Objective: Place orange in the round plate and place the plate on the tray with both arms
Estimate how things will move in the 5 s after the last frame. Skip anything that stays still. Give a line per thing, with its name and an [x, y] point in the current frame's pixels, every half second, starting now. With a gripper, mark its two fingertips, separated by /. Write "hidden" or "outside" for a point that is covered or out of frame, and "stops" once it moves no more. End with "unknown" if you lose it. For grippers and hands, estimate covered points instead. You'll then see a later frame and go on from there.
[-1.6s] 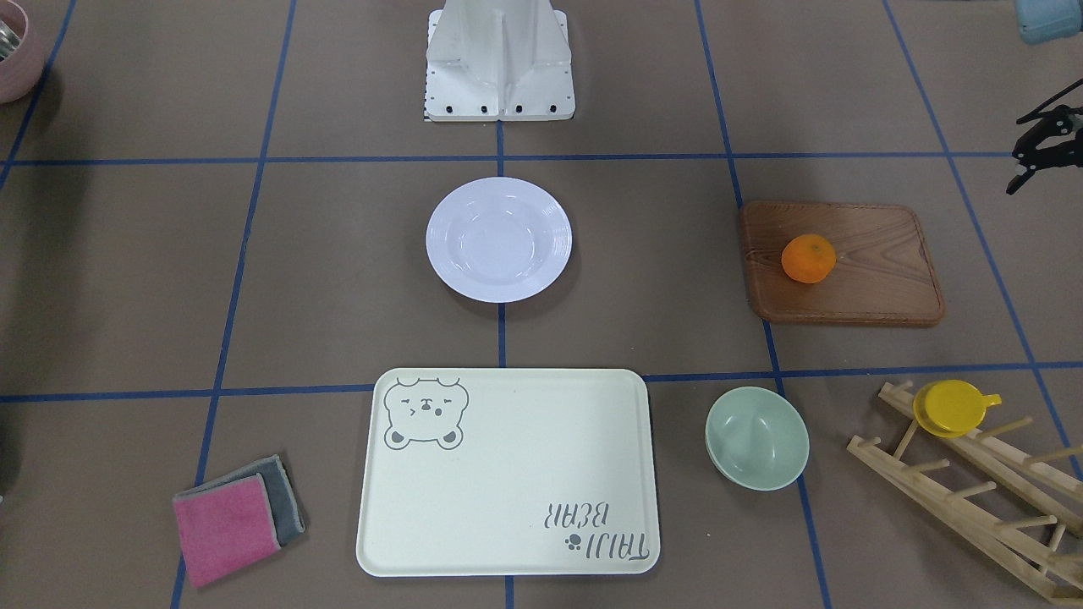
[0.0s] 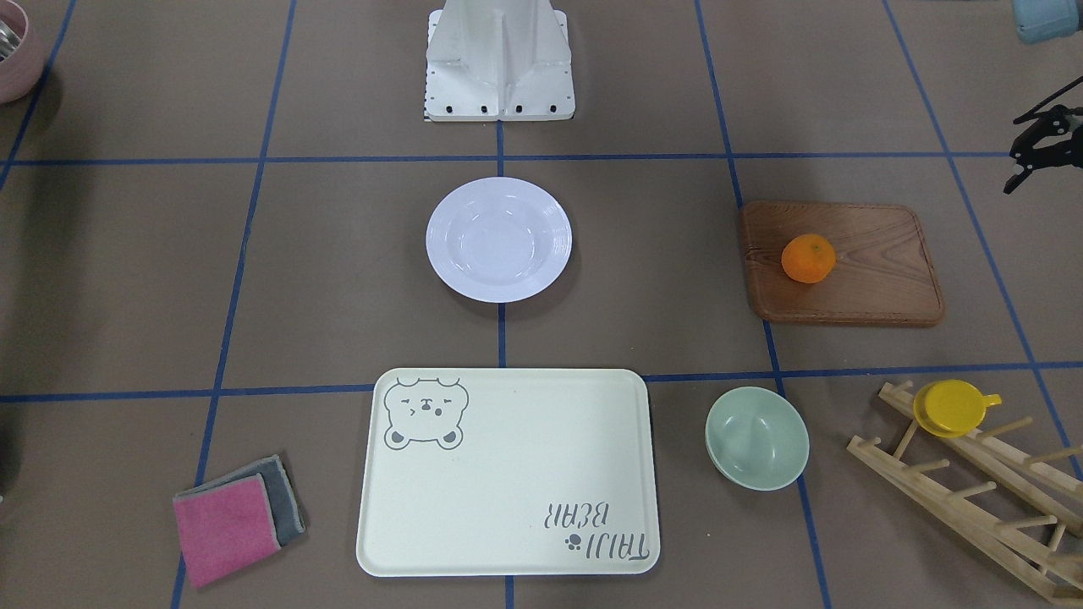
robot's left gripper: outside/[1011, 191] outside/[1010, 195] [1059, 234]/[988, 198] [976, 240]/[909, 209] [900, 241]/[840, 213] [870, 245]/[811, 218] [858, 256]/[802, 230] [846, 258]/[791, 232] [843, 264]/[788, 238] [837, 266]/[784, 240] [834, 270]/[781, 244]

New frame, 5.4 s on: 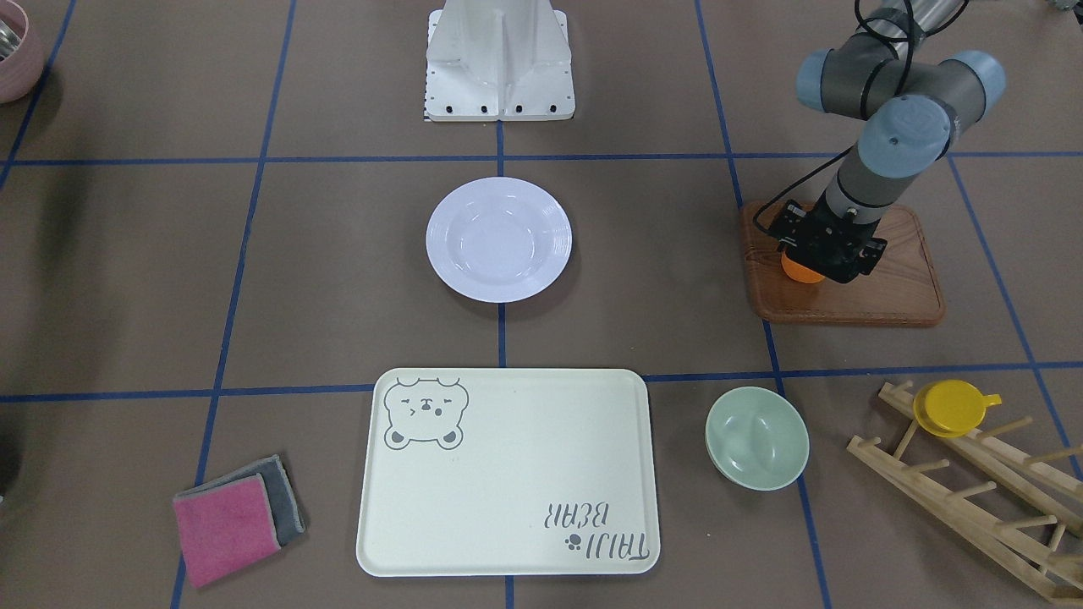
orange: [809, 259] [806, 259] [737, 246] [659, 232] [603, 229] [562, 233] [522, 237] [501, 239] stops
robot's left gripper: [835, 276]/[782, 250] [833, 275]/[782, 251] [808, 267]/[766, 245] [706, 249]/[661, 229] [581, 238]/[534, 223] [527, 248]/[482, 236] [522, 244]/[479, 232] [521, 245]/[479, 233] [522, 250]/[478, 237] [527, 247]/[473, 231] [605, 226]/[549, 205]
robot's right gripper: outside outside outside outside outside outside outside outside outside outside [6, 256]/outside

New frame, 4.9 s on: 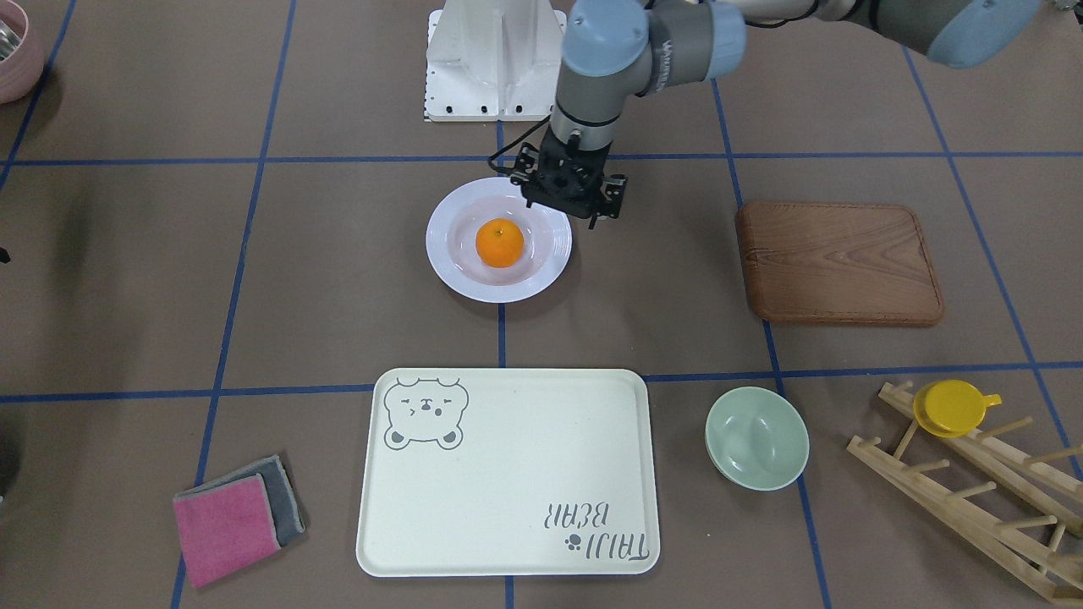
robot's left gripper: [592, 225]/[536, 205] [744, 256]/[684, 233] [870, 282]/[808, 256] [940, 313]/[878, 282] [963, 314]/[899, 286] stops
robot's right gripper: outside [113, 267]/[44, 308] [278, 257]/[217, 288] [405, 225]/[350, 250] [446, 204]/[395, 228] [464, 197]/[417, 220] [476, 190]/[437, 212] [467, 196]/[437, 214] [445, 210]/[420, 222] stops

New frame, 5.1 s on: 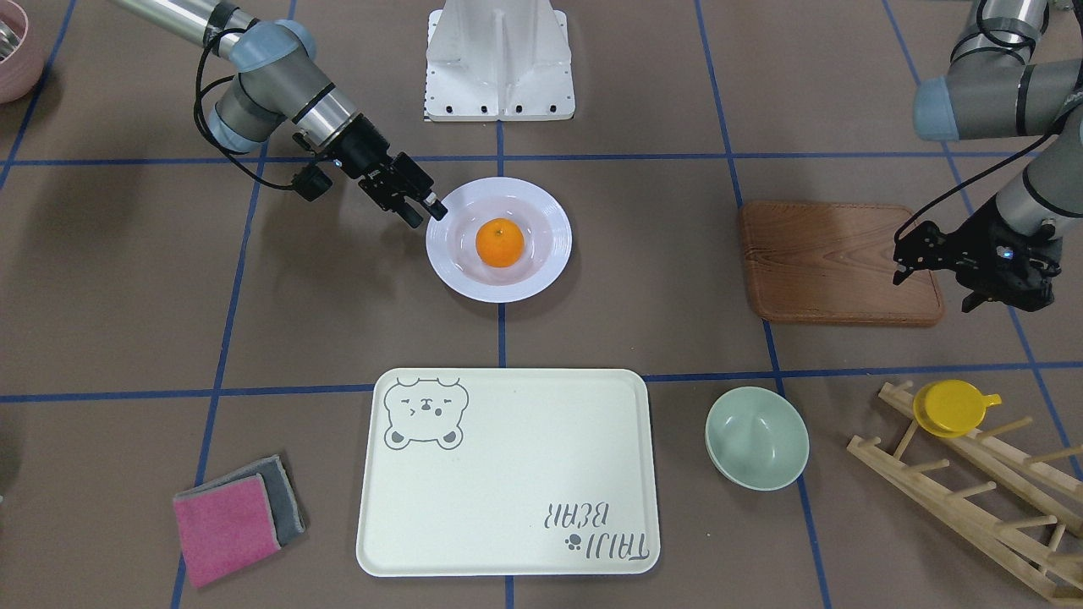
orange: [499, 242] [500, 242] [500, 242] [501, 242] [503, 242] [504, 245] [504, 251] [509, 258] [513, 287] [514, 356] [516, 425]
white round plate: [499, 239] [499, 239] [499, 239] [499, 239] [501, 239] [503, 239] [503, 240] [504, 239] [507, 263] [510, 332] [513, 400]
robot's left gripper: [963, 308]/[898, 282] [963, 307]/[898, 281] [962, 305]/[897, 278] [964, 298]/[899, 272] [964, 293]/[899, 267] [963, 293]/[898, 267] stops
robot's right gripper: [440, 216]/[417, 223] [438, 215]/[418, 224] [449, 220]/[430, 228] [461, 222]/[443, 230] [457, 226]/[451, 229] [456, 227]/[448, 230] [454, 228]/[448, 230] [453, 226]/[452, 227] [453, 221]/[452, 222] [441, 286]/[439, 287] [466, 368]/[464, 368]

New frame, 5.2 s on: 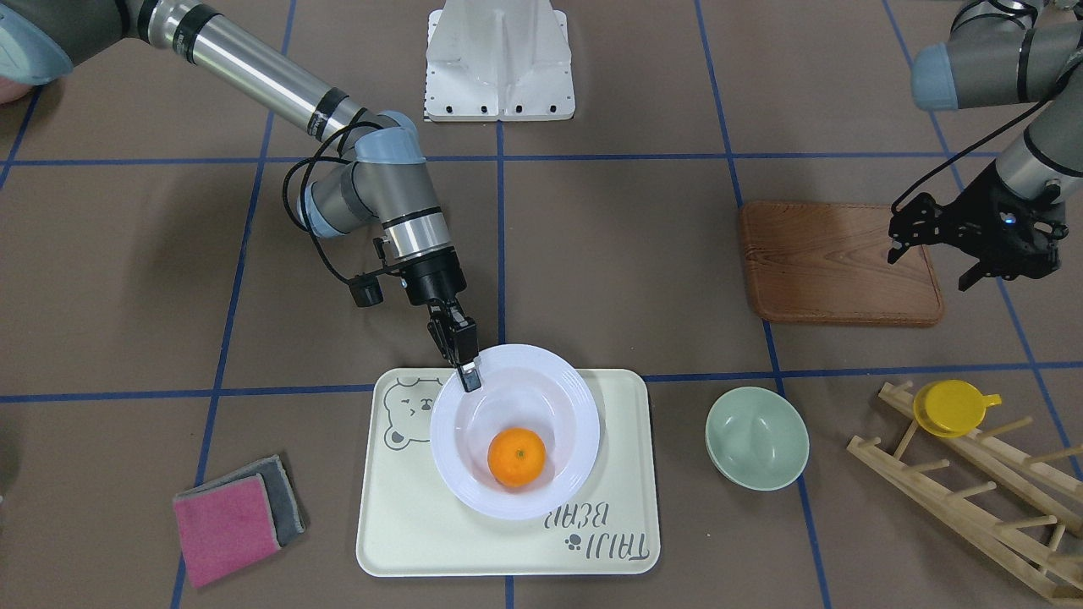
robot's left gripper: [959, 286]/[893, 260] [958, 286]/[892, 260] [958, 286]/[892, 260] [958, 286]/[892, 260] [957, 288]/[890, 262] [957, 288]/[890, 262] [958, 287]/[890, 260] [959, 286]/[892, 259] [960, 286]/[893, 259] [960, 286]/[893, 258] [1019, 283]/[950, 249]
robot's right gripper: [469, 388]/[468, 388] [468, 396]/[467, 395] [471, 395]/[461, 389] [465, 352]/[450, 348] [468, 307]/[431, 317] [382, 345]/[326, 368] [158, 345]/[91, 380] [35, 327]/outside outside outside outside

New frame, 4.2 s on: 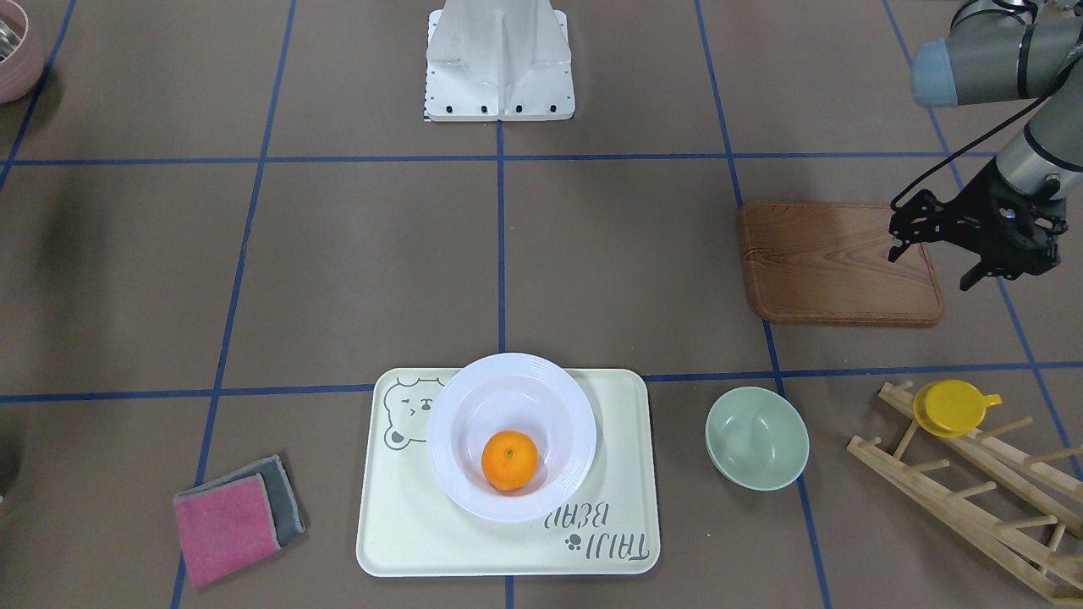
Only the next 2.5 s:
robot's left gripper: [960, 286]/[894, 259] [980, 286]/[913, 255] [1044, 280]/[973, 245] [1057, 278]/[985, 242] stops

